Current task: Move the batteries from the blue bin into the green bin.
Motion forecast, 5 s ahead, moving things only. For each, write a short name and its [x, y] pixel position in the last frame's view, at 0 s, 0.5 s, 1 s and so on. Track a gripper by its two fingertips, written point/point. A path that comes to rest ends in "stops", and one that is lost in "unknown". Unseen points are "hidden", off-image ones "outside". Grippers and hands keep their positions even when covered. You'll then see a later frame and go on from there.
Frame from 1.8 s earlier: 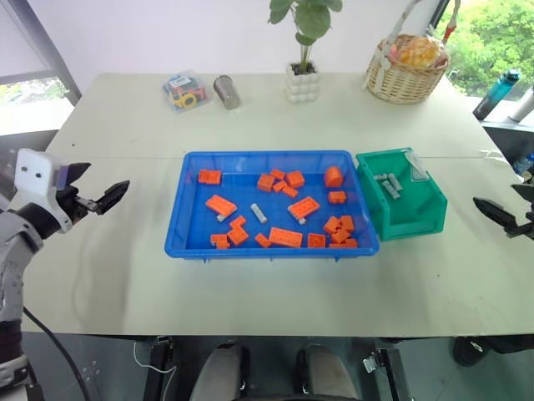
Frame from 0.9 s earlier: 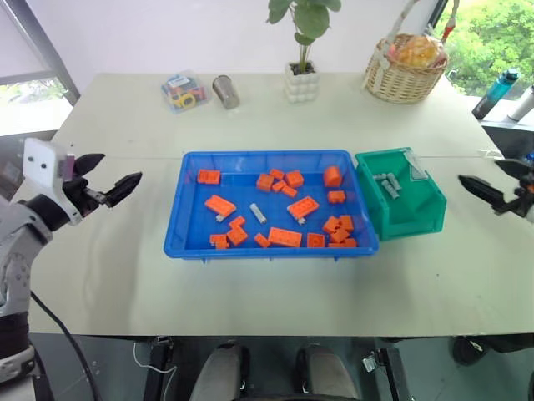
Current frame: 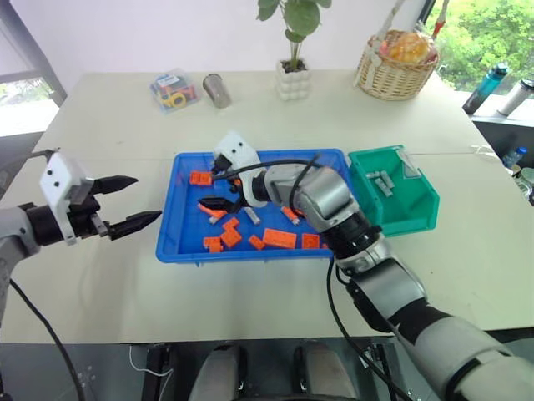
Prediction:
long orange brick: [212, 208] [205, 208] [199, 207] [211, 189] hidden [219, 188] hidden [217, 188] [220, 188] [227, 187] [232, 187]
long orange brick: [295, 209] hidden hidden [283, 211] hidden hidden [282, 211] hidden hidden hidden [296, 209]
gray battery: [217, 216] [209, 221] [200, 225] [199, 224] [198, 224] [198, 225] [197, 227] [198, 227] [215, 213] [253, 174] [319, 169]
gray battery: [252, 215] [247, 216] [241, 216] [240, 216] hidden hidden [239, 217] [239, 217] [242, 217] [247, 216] [252, 215]
gray battery: [291, 216] hidden hidden [279, 217] hidden hidden hidden hidden hidden hidden [290, 216]
left gripper: [139, 180]/[163, 212] [139, 180]/[164, 213] [140, 180]/[164, 213] [141, 174]/[165, 208] [145, 179]/[169, 212] [151, 188]/[171, 224] [152, 187]/[171, 223] [153, 187]/[172, 224] [161, 187]/[179, 225] [178, 184]/[195, 222] [191, 174]/[208, 212]
right gripper: [210, 174]/[198, 201] [200, 185]/[195, 208] [189, 196]/[193, 214] [199, 178]/[200, 193] [190, 194]/[186, 224] [184, 212]/[179, 242] [190, 211]/[184, 236] [197, 215]/[192, 235] [216, 208]/[212, 221] [252, 171]/[249, 179] [324, 158]/[315, 164]

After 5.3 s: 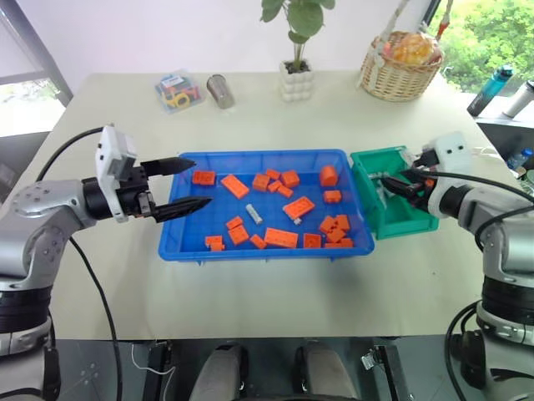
long orange brick: [299, 208] [298, 208] hidden hidden hidden [300, 206] [299, 206] [297, 206] [290, 200] [253, 194] [224, 210]
gray battery: [382, 196] hidden [383, 186] [381, 185] [382, 185] [383, 185] [382, 185] hidden hidden hidden hidden
gray battery: [254, 214] [254, 214] [254, 212] [278, 208] [340, 207] [390, 206] [389, 206] [387, 206] hidden hidden hidden
left gripper: [196, 163]/[212, 199] [194, 173]/[210, 209] [196, 171]/[212, 208] [201, 167]/[217, 204] [210, 164]/[224, 201] [216, 162]/[230, 200] [211, 166]/[226, 205] [205, 168]/[223, 206] [203, 161]/[223, 199] [206, 156]/[225, 194] [215, 156]/[232, 194]
right gripper: [399, 172]/[380, 180] [319, 161]/[298, 181] [262, 200]/[251, 216] [277, 193]/[272, 205] [323, 162]/[313, 184] [349, 146]/[339, 175] [301, 179]/[312, 210] [288, 188]/[304, 218] [281, 193]/[290, 211] [257, 173]/[259, 196] [263, 181]/[253, 207]

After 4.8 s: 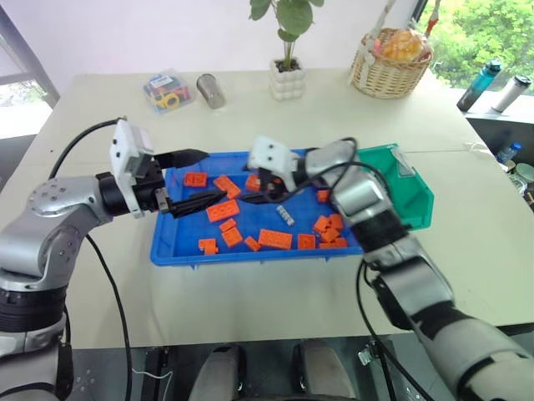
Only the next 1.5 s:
gray battery: [285, 216] [287, 214] [307, 201] [385, 155]
left gripper: [209, 155]/[228, 192] [223, 158]/[239, 197] [230, 168]/[241, 210] [229, 173]/[239, 216]
right gripper: [244, 169]/[239, 198] [292, 200]/[275, 220] [312, 199]/[307, 206] [388, 153]/[382, 160]

